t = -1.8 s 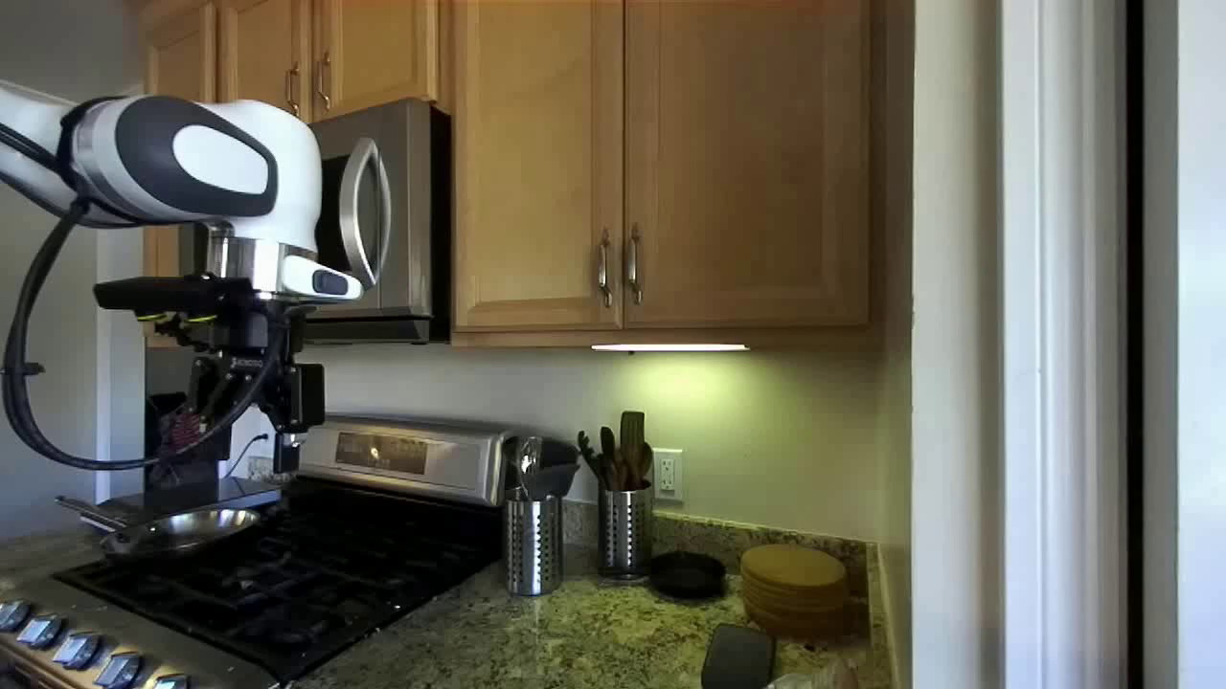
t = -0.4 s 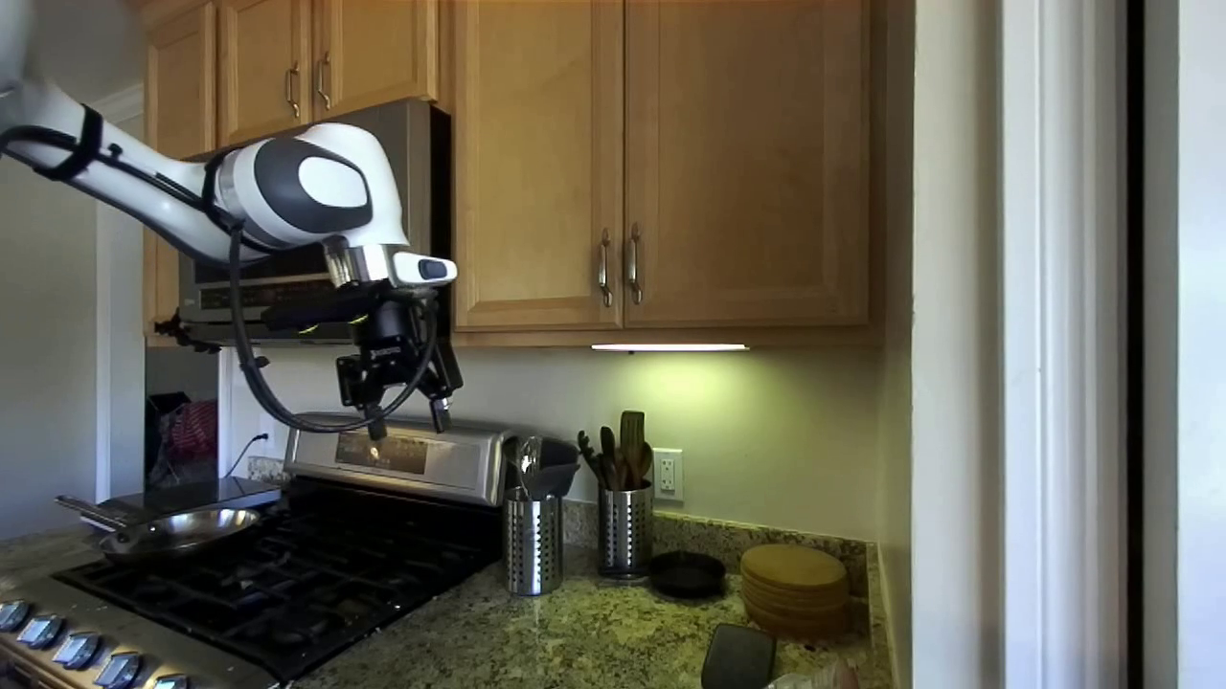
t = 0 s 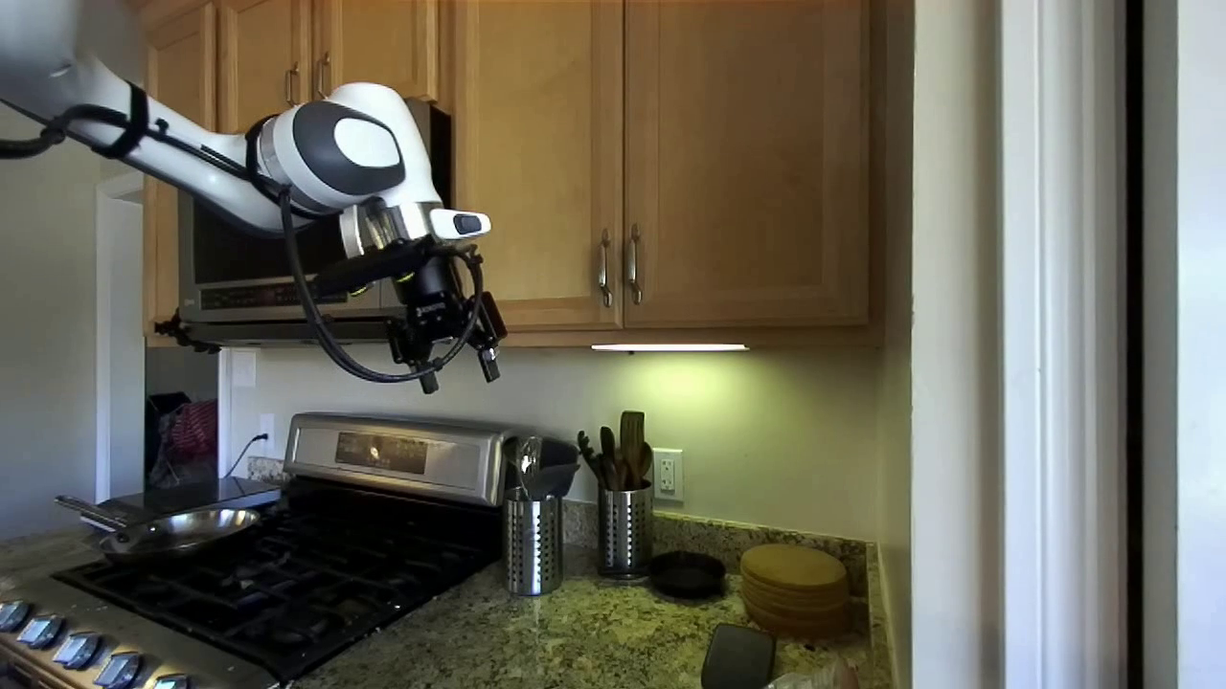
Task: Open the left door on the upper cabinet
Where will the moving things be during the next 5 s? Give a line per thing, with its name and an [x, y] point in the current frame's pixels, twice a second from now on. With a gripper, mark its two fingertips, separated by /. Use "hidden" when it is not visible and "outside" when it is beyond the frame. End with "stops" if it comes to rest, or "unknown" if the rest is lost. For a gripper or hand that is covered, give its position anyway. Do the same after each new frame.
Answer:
wooden cabinet door with metal handle: [538, 163] [538, 163] [538, 163] [538, 163] [538, 163] [538, 163] [538, 163] [538, 163] [537, 163] [529, 163] [503, 161]
gripper: [492, 380]/[435, 392] [493, 381]/[436, 393] [532, 332]/[481, 346] [591, 304]/[544, 317] [604, 275]/[561, 283] [606, 256]/[573, 260] [608, 277]/[580, 279] [607, 268]/[600, 269] [606, 268]/[598, 269] [589, 264]/[582, 266] [537, 255]/[529, 258]

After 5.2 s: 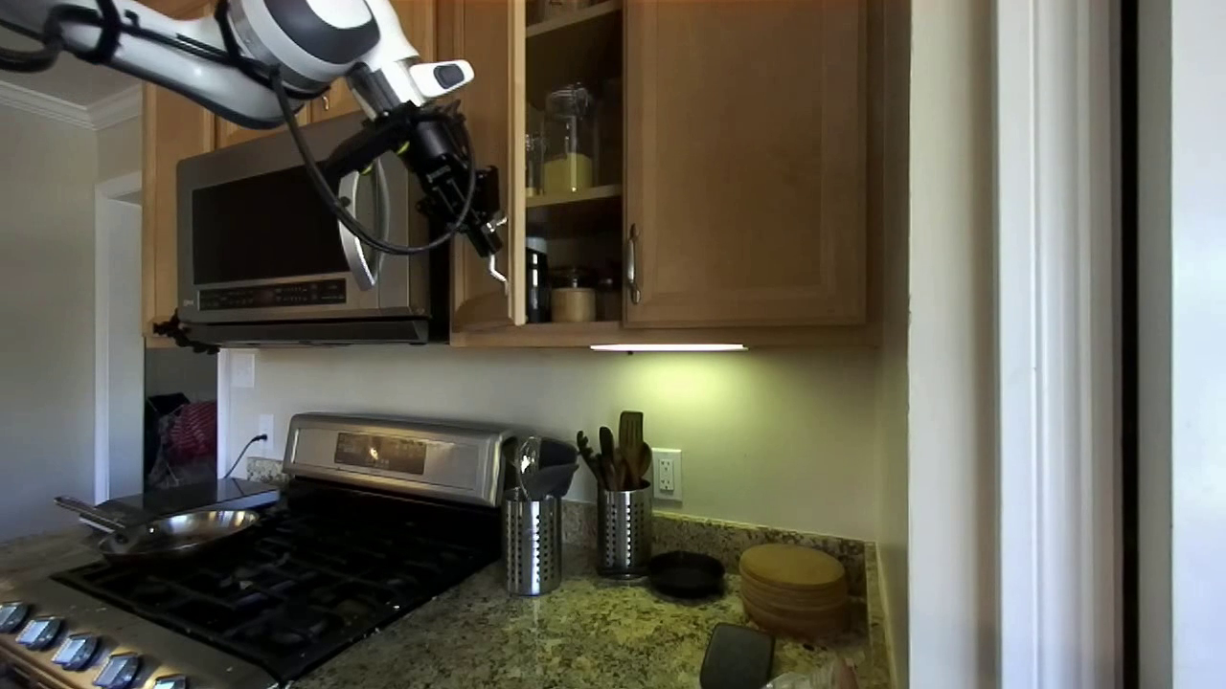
wooden cabinet door with metal handle: [490, 161] [440, 161] [410, 161] [408, 161] [408, 161] [408, 161] [408, 161] [406, 161] [394, 161] [369, 162] [354, 163]
gripper: [498, 250]/[490, 254] [366, 244]/[358, 247] [347, 254]/[318, 261] [347, 280]/[287, 288] [411, 274]/[356, 296] [475, 277]/[430, 298] [500, 294]/[459, 304] [484, 287]/[442, 290] [458, 277]/[412, 279] [417, 282]/[364, 284] [420, 302]/[367, 303]

